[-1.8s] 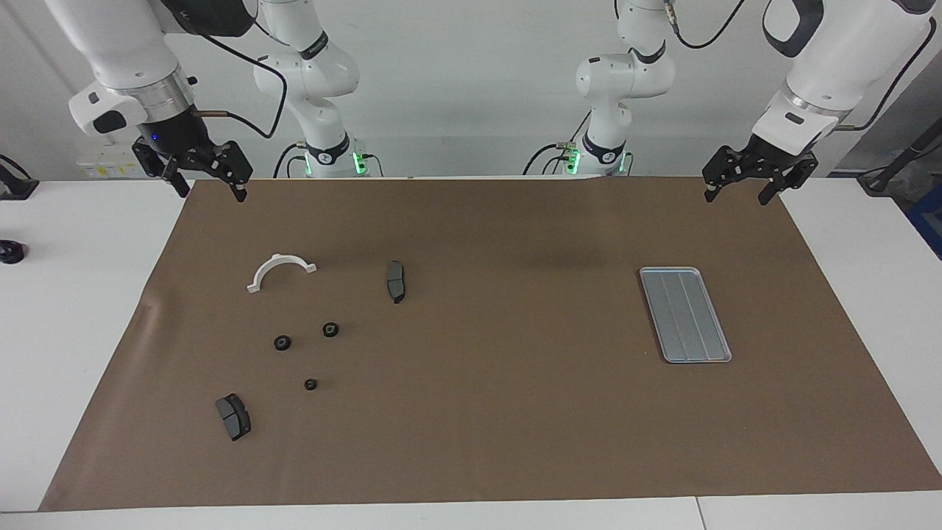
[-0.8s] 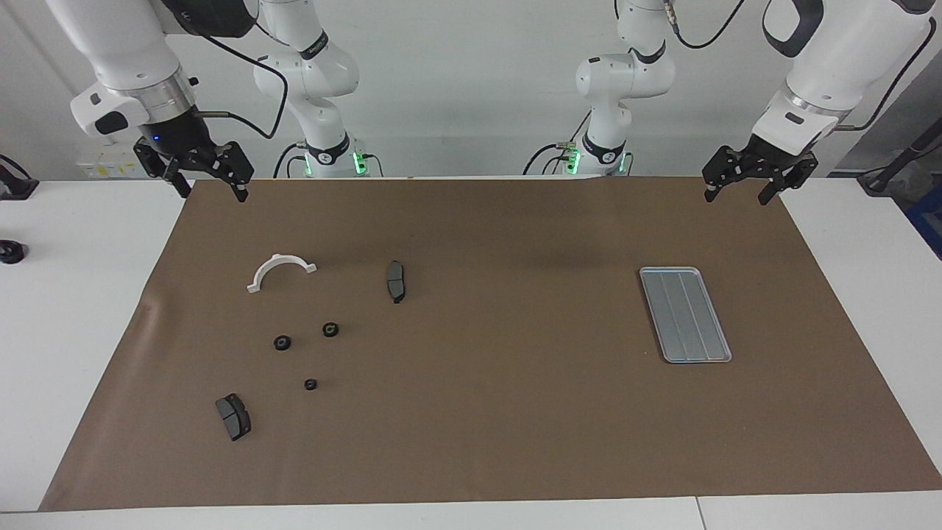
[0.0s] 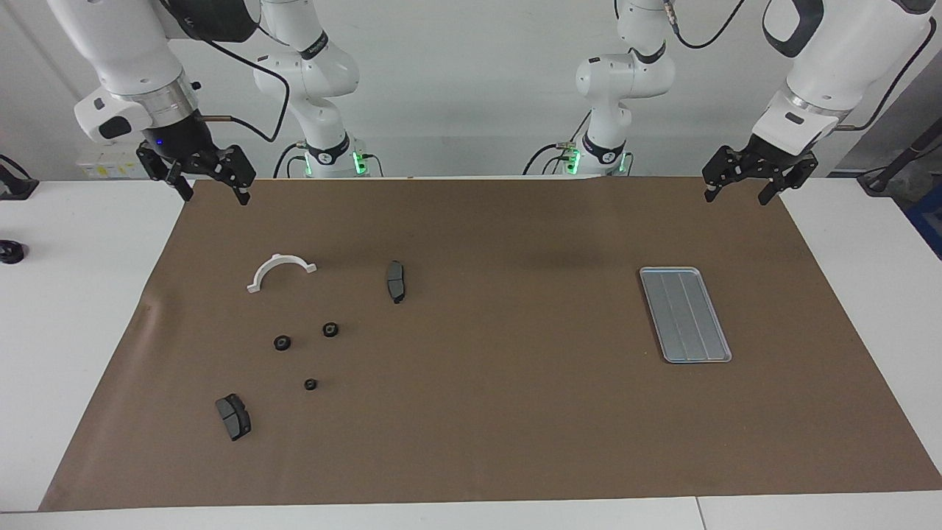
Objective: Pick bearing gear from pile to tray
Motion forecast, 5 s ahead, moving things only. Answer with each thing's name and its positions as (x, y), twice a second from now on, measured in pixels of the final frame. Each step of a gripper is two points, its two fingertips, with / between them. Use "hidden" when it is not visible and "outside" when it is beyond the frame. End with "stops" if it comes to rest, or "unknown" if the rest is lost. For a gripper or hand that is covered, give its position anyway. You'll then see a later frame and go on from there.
black bearing gear: (283, 343) (283, 343) (283, 343) (283, 343) (283, 343) (283, 343) (283, 343) (288, 341) (372, 325) (474, 324) (503, 321)
robot's right gripper: (191, 198)/(244, 202) (216, 251)/(265, 254) (248, 332)/(294, 331) (259, 344)/(301, 342) (262, 343)/(304, 339) (267, 344)/(301, 341) (276, 344)/(292, 343) (279, 344)/(295, 342) (364, 327)/(381, 328) (467, 327)/(483, 329) (496, 322)/(511, 323)

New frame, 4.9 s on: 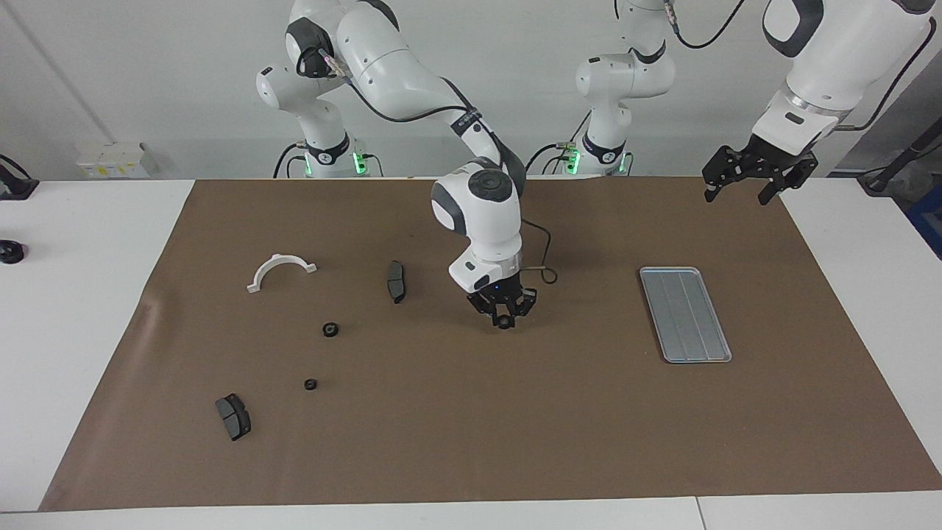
black bearing gear: (503, 321) (501, 320) (499, 319) (499, 319) (499, 319) (499, 319) (499, 319) (502, 319) (517, 322) (568, 326) (671, 323)
robot's left gripper: (709, 199)/(759, 201) (709, 199)/(759, 201) (703, 201)/(753, 203) (587, 241)/(634, 244) (513, 272)/(554, 275) (481, 299)/(518, 301) (480, 311)/(512, 313) (488, 316)/(516, 318) (502, 322)/(517, 323) (558, 325)/(573, 323) (678, 328)/(694, 326)
robot's right gripper: (495, 324)/(510, 325) (489, 319)/(508, 321) (431, 325)/(473, 332) (319, 343)/(364, 344) (274, 371)/(319, 369) (280, 379)/(324, 377) (283, 380)/(324, 378) (292, 381)/(320, 380) stops

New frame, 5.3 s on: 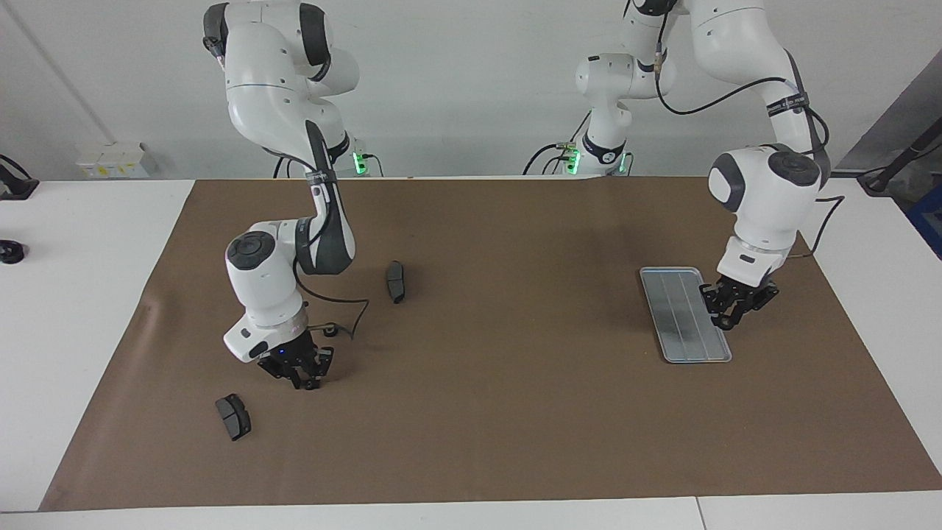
black bearing gear: (724, 321) (705, 314) (701, 322) stops
small black bearing gear: (311, 384) (311, 384) (353, 343) (458, 303) (498, 306) (501, 313) stops
robot's left gripper: (713, 323)/(730, 321) (698, 315)/(713, 315) (673, 313)/(712, 314) (675, 306)/(719, 309) (699, 282)/(749, 282) (707, 273)/(758, 272) (708, 261)/(758, 259) (705, 252)/(753, 251) (704, 253)/(752, 252) (714, 254)/(763, 252) (715, 255)/(763, 253)
robot's right gripper: (298, 385)/(316, 384) (303, 386)/(314, 385) (345, 345)/(357, 345) (456, 303)/(467, 304) (497, 308)/(507, 309) (489, 312)/(509, 313) (440, 319)/(481, 324) (333, 330)/(377, 333) (280, 332)/(324, 323) (301, 331)/(342, 322) (309, 331)/(349, 321)

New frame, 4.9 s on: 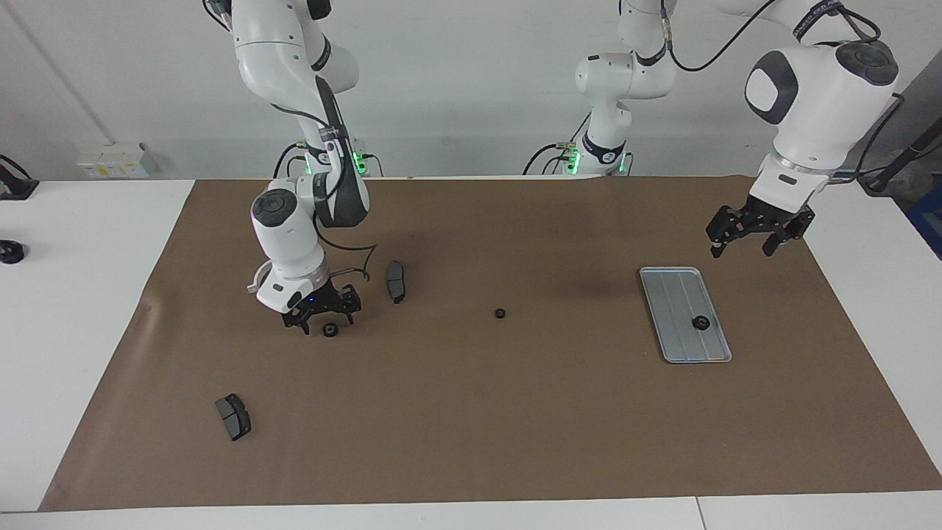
small black bearing gear: (500, 314) (500, 314) (500, 314) (500, 314) (500, 314) (500, 314) (500, 314) (500, 314) (502, 314) (537, 322) (627, 339)
black bearing gear: (330, 330) (330, 330) (330, 330) (330, 330) (330, 330) (330, 330) (330, 330) (330, 330) (329, 330) (340, 327) (388, 316)
robot's left gripper: (715, 255)/(763, 253) (714, 253)/(763, 251) (627, 267)/(675, 268) (522, 274)/(564, 277) (486, 296)/(524, 298) (486, 308)/(520, 310) (487, 310)/(519, 311) (487, 312)/(515, 313) (495, 318)/(506, 318) (521, 325)/(531, 324) (622, 344)/(632, 342)
robot's right gripper: (309, 331)/(349, 322) (311, 331)/(349, 323) (312, 331)/(349, 322) (312, 331)/(349, 322) (309, 338)/(347, 330) (312, 339)/(346, 332) (314, 338)/(345, 332) (316, 337)/(343, 331) (320, 335)/(336, 332) (328, 332)/(343, 330) (382, 321)/(398, 320)

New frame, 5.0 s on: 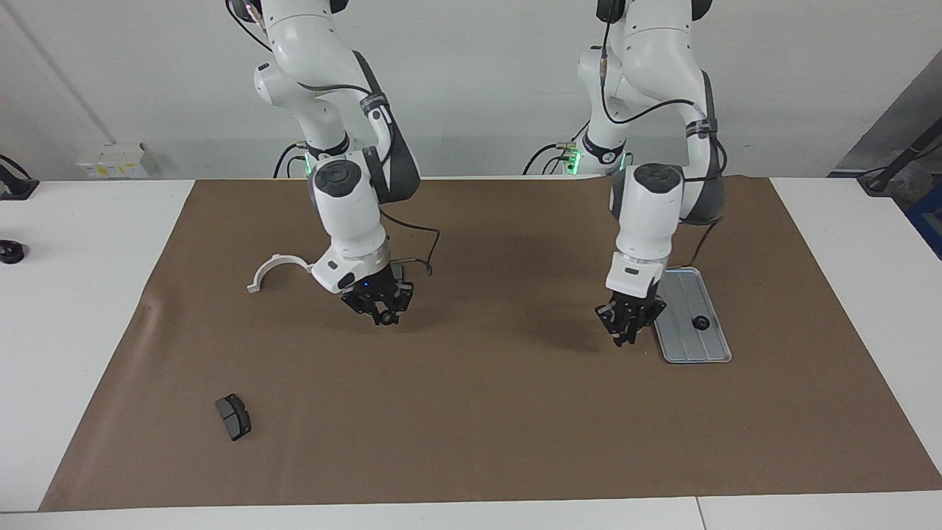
small black bearing gear: (623, 339) (708, 340) (696, 334) (687, 333) stops
black bearing gear: (387, 317) (417, 306) (479, 289) (497, 296) (497, 296) (497, 296) (497, 296) (497, 296) (497, 296) (498, 296) (506, 293)
robot's left gripper: (617, 344)/(627, 341) (699, 345)/(710, 343) (690, 339)/(700, 338) (672, 331)/(708, 328) (681, 330)/(724, 327) (661, 321)/(703, 320) (562, 307)/(601, 304) (484, 287)/(522, 285) (482, 299)/(519, 296) (488, 300)/(509, 298) (496, 298)/(510, 296)
robot's right gripper: (379, 322)/(395, 321) (407, 311)/(422, 311) (471, 293)/(486, 294) (487, 299)/(507, 300) (439, 299)/(480, 303) (343, 308)/(387, 313) (250, 270)/(296, 276) (186, 190)/(238, 194) (192, 188)/(245, 192) stops

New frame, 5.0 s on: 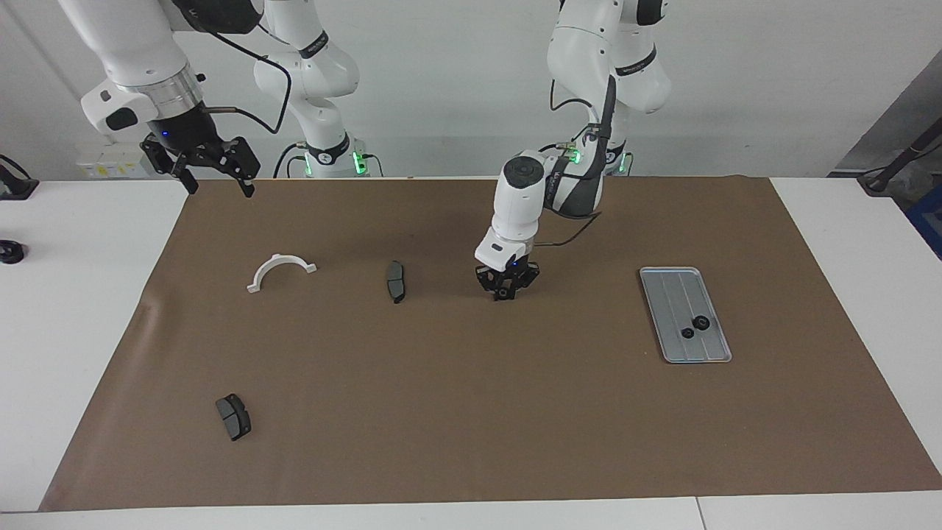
black bearing gear: (503, 293) (568, 297) (646, 299) (691, 304) stops
robot's left gripper: (495, 298)/(509, 296) (562, 304)/(576, 301) (644, 308)/(659, 306) (691, 305)/(705, 304) (675, 304)/(699, 303) (671, 290)/(712, 291) (704, 254)/(752, 258) (723, 235)/(774, 239) (726, 224)/(777, 227) (712, 203)/(763, 206) (716, 190)/(767, 193)

